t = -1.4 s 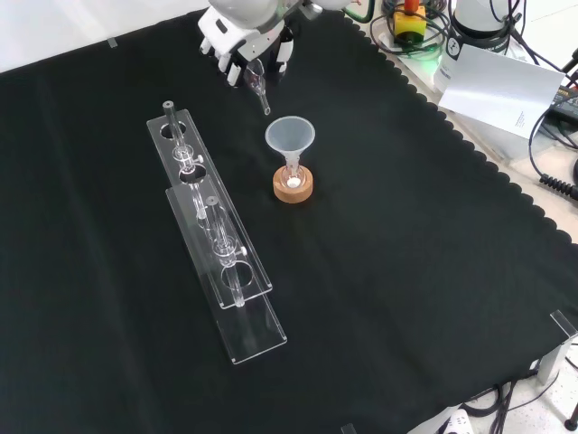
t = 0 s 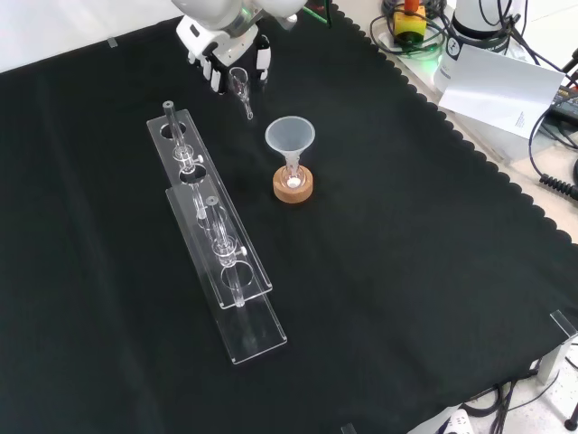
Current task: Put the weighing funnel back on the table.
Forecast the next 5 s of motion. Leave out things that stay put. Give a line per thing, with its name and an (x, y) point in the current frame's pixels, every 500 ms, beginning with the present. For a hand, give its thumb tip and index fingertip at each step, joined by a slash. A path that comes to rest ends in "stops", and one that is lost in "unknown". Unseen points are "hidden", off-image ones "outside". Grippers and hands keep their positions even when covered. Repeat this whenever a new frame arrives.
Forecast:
glass weighing funnel: (241, 89) (242, 107) (242, 124) (244, 132) (246, 139) (248, 144) (249, 146) (250, 147) (248, 149) (244, 149) (242, 149)
white robot hand: (255, 87)/(227, 91) (254, 105)/(227, 111) (253, 121)/(228, 127) (255, 129)/(229, 136) (257, 136)/(232, 142) (259, 141)/(234, 148) (260, 143)/(235, 150) (260, 144)/(235, 150) (261, 144)/(233, 151) (262, 144)/(228, 153) (260, 142)/(219, 151)

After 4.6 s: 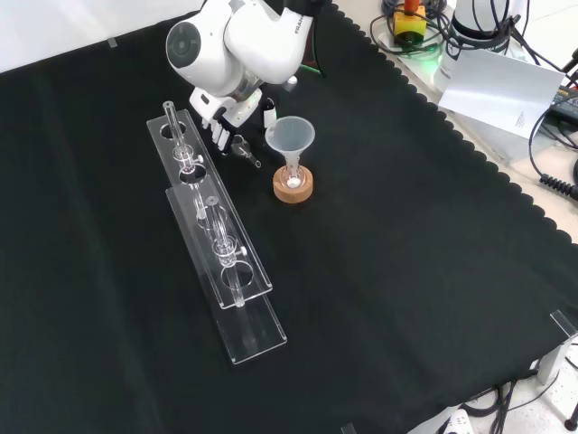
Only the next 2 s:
white robot hand: (262, 144)/(227, 153) (260, 142)/(217, 150) (253, 123)/(206, 128) (252, 96)/(198, 97) (252, 78)/(196, 75)

